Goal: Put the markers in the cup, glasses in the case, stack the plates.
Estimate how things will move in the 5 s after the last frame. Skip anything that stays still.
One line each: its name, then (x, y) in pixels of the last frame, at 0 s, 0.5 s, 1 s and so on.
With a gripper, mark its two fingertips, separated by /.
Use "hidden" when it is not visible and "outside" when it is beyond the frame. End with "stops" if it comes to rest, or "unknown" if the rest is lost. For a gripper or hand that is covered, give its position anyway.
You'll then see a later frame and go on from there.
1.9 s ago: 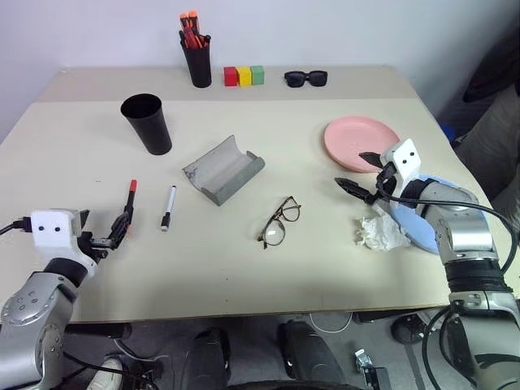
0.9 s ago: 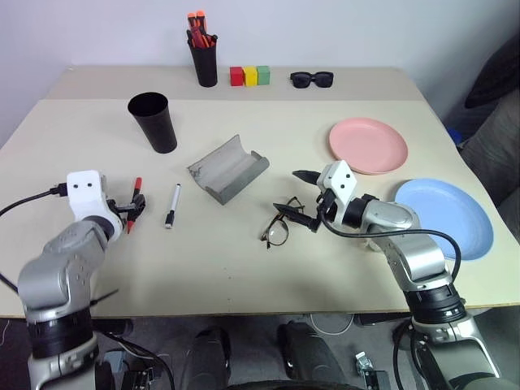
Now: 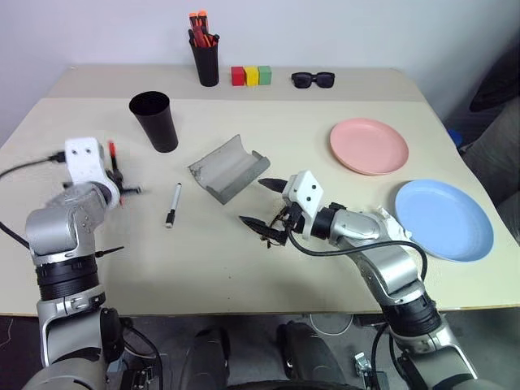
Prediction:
red marker: (116, 173) (120, 62) (144, 70) (165, 115) (165, 124) (162, 125) (163, 125) (165, 124) hidden (167, 123) (172, 121)
white marker with black cap: (174, 206) (178, 204) (179, 204) (179, 204) (177, 205) (175, 205) (169, 196) (112, 80) (136, 78) hidden hidden
pink plate: (369, 146) (376, 148) (377, 148) (377, 148) (374, 147) (371, 146) (372, 147) (373, 148) (377, 148) stops
crumpled white tissue: (388, 232) (395, 235) (396, 236) (396, 236) hidden (388, 233) (390, 233) (393, 234) (395, 235) stops
left gripper: (110, 171)/(119, 172) (121, 70)/(128, 70) (142, 76)/(150, 76) (135, 80)/(157, 79) (125, 108)/(155, 105) (160, 200)/(188, 201) (164, 190)/(172, 190) (110, 70)/(118, 70) (133, 72)/(141, 72) (134, 76)/(154, 76) (123, 52)/(154, 50)
right gripper: (239, 216)/(258, 180) (224, 170)/(252, 143) (223, 163)/(253, 137) (226, 164)/(254, 139) (246, 189)/(266, 156) (261, 203)/(275, 167) (259, 206)/(274, 169) (241, 183)/(264, 152) (227, 159)/(256, 135) (225, 157)/(255, 133) (231, 168)/(258, 138)

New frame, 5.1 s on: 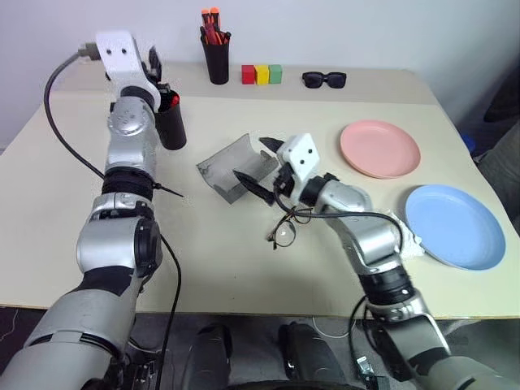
gray glasses case: (238, 169) (235, 170) (236, 171) (235, 183) (230, 195) (227, 192) stops
thin-framed eyeglasses: (290, 223) (288, 223) (288, 223) (288, 223) (289, 223) (288, 223) (288, 222) (288, 222) (284, 219) (279, 211) (231, 183)
left gripper: (122, 49)/(154, 46) (238, 164)/(262, 179) (243, 180)/(254, 187) (235, 200)/(240, 204) (222, 205)/(226, 217) (215, 203)/(220, 223) (202, 223)/(211, 242) (200, 235)/(212, 251) (201, 238)/(213, 255) (196, 232)/(209, 247) (175, 232)/(190, 246)
right gripper: (232, 170)/(258, 139) (297, 197)/(317, 163) (308, 206)/(330, 174) (309, 213)/(329, 180) (299, 216)/(317, 181) (293, 215)/(303, 177) (291, 219)/(288, 183) (290, 226)/(279, 195) (284, 214)/(283, 210) (276, 206)/(276, 202) (236, 177)/(236, 172)

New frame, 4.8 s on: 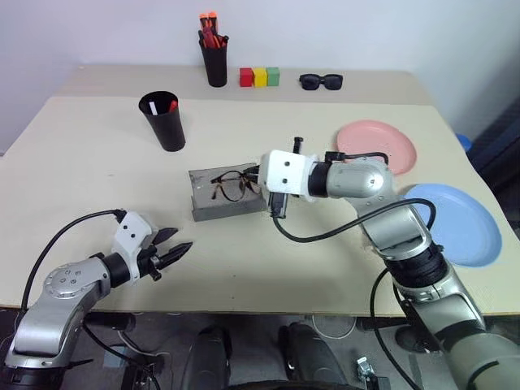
red marker: (170, 124) (165, 124) (161, 124) (160, 124) (159, 124) (162, 124) (168, 123) (166, 123) (168, 123) (167, 123) (161, 124)
white marker with black cap: (159, 123) (154, 123) (150, 124) (149, 124) (148, 124) (151, 123) (156, 122) (156, 122) (158, 122) (157, 122) (149, 124)
gray glasses case: (227, 193) (223, 193) (222, 194) (221, 194) (221, 194) (224, 194) (229, 193) (229, 199) (231, 204) (231, 205) (227, 205)
thin-framed eyeglasses: (239, 184) (219, 182) (218, 189) (217, 191) (216, 191) (219, 191) (223, 191) (226, 197) hidden hidden hidden
pink plate: (377, 149) (372, 147) (369, 146) (367, 145) (367, 145) (370, 146) (375, 148) (374, 147) (376, 148) (375, 148) (381, 138)
left gripper: (178, 229)/(193, 243) (171, 237)/(186, 251) (171, 234)/(185, 248) (171, 232)/(186, 245) (167, 223)/(176, 230) (177, 195)/(181, 198) (198, 156)/(201, 159) (208, 173)/(211, 177) (214, 188)/(217, 191) (244, 197)/(246, 201) (258, 204)/(261, 207)
right gripper: (244, 175)/(244, 171) (223, 180)/(225, 175) (225, 187)/(227, 179) (226, 188)/(231, 178) (234, 183)/(238, 176) (256, 190)/(259, 186) (285, 206)/(286, 202) (293, 202)/(294, 197) (298, 183)/(301, 179) (348, 172)/(358, 160) (364, 165)/(367, 159)

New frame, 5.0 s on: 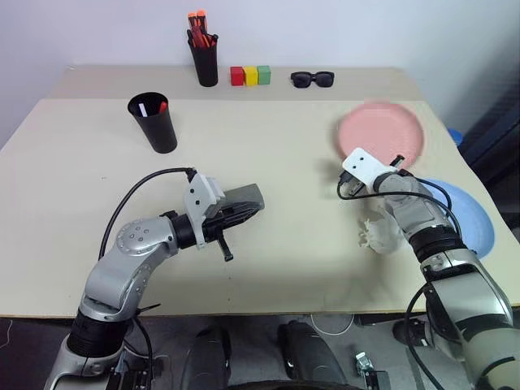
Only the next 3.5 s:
red marker: (161, 124) (164, 124) (167, 124) (170, 124) stops
white marker with black cap: (149, 124) (153, 124) (157, 124) (160, 124) stops
pink plate: (381, 138) (431, 163) (465, 193) (453, 216) (452, 218) stops
crumpled white tissue: (386, 232) (389, 232) (391, 233) (393, 234) (393, 223) (405, 215) (425, 214) (441, 214)
left gripper: (258, 204)/(261, 207) (262, 206)/(265, 209) (267, 208)/(269, 212) (270, 216)/(272, 219) (271, 225)/(273, 228) (235, 219)/(238, 221) (175, 203)/(180, 204) (127, 190)/(132, 190)
right gripper: (364, 165)/(367, 159) (414, 194)/(417, 188) (447, 226)/(455, 211) (399, 255)/(415, 225) (385, 244)/(394, 229) (373, 221)/(382, 212) (344, 203)/(360, 187) (321, 188)/(343, 167)

